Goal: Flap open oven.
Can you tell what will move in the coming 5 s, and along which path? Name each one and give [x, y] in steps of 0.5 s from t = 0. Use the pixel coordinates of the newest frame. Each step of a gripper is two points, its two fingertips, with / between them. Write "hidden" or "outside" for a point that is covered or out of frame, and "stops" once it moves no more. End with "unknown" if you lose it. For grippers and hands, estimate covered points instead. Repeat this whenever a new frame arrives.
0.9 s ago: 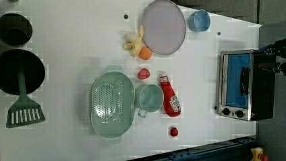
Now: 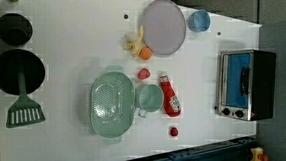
blue oven door with black handle: [236, 80] [236, 80] [236, 80] [236, 80] [236, 80] [236, 80] [236, 80] [231, 80] [224, 80] [216, 80] [214, 80]
robot gripper: outside outside outside [268, 83]/[270, 82] [252, 82]/[255, 82] [243, 83]/[247, 83] [243, 82]/[246, 82] [232, 81]/[235, 81] [219, 80]/[222, 80] [204, 80]/[206, 80] [200, 79]/[203, 79]

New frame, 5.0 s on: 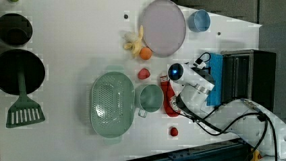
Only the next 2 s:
robot gripper: [200, 80]/[203, 80] [201, 75]/[205, 74] [208, 68]/[213, 65] [228, 63]/[233, 57] [240, 65]/[246, 57]

